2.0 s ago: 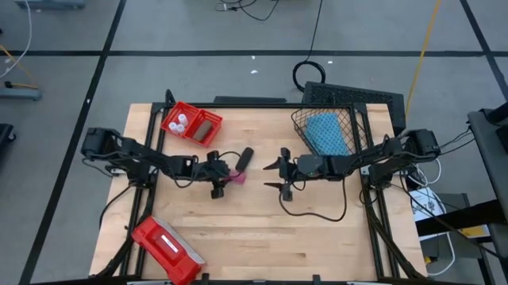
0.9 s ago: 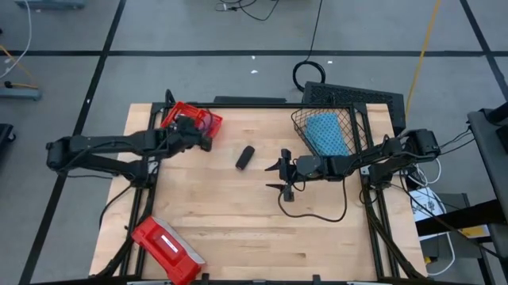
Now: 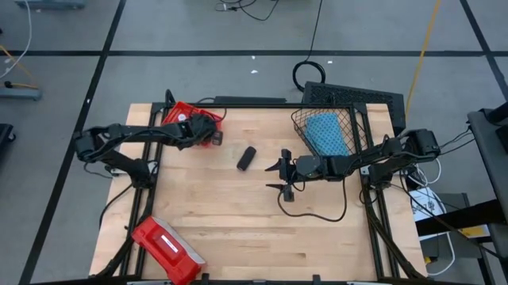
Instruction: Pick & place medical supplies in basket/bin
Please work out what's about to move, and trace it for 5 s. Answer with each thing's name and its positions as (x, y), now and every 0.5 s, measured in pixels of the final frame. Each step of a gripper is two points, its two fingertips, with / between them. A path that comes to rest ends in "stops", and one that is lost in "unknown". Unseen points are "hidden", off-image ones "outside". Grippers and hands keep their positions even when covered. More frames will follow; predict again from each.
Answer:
black bandage roll: (247, 158) (247, 158) (247, 158) (247, 158) hidden hidden hidden hidden hidden hidden (206, 130)
robot's left gripper: (206, 131)/(209, 131) (204, 131)/(214, 134) (226, 135)/(234, 141) (239, 153)/(246, 158) (240, 155)/(251, 163) (238, 153)/(244, 157) (204, 124)/(207, 126) (200, 125)/(203, 127) (199, 127)/(203, 130) (199, 125)/(209, 131) (189, 111)/(200, 119)
robot's right gripper: (265, 183)/(265, 170) (265, 184)/(265, 171) (266, 184)/(266, 171) (271, 179)/(271, 166) (271, 179)/(271, 166) (271, 179)/(271, 166) (272, 180)/(272, 167) (272, 180)/(272, 167) (272, 180)/(272, 167) (272, 180)/(272, 167) (280, 174)/(281, 161)

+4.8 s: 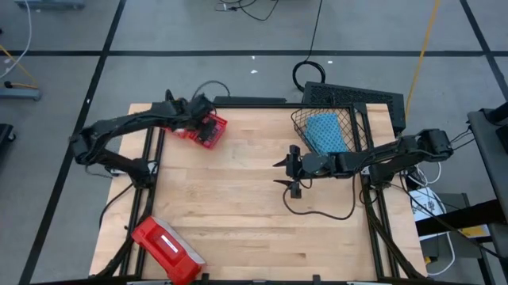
robot's left gripper: (198, 123)/(209, 130) (189, 131)/(196, 141) (198, 157)/(199, 171) (193, 165)/(190, 180) (197, 173)/(193, 188) stops
robot's right gripper: (273, 179)/(273, 166) (308, 167)/(309, 153) (319, 168)/(319, 155) (322, 176)/(319, 163) (322, 184)/(317, 170) (322, 192)/(316, 179) stops

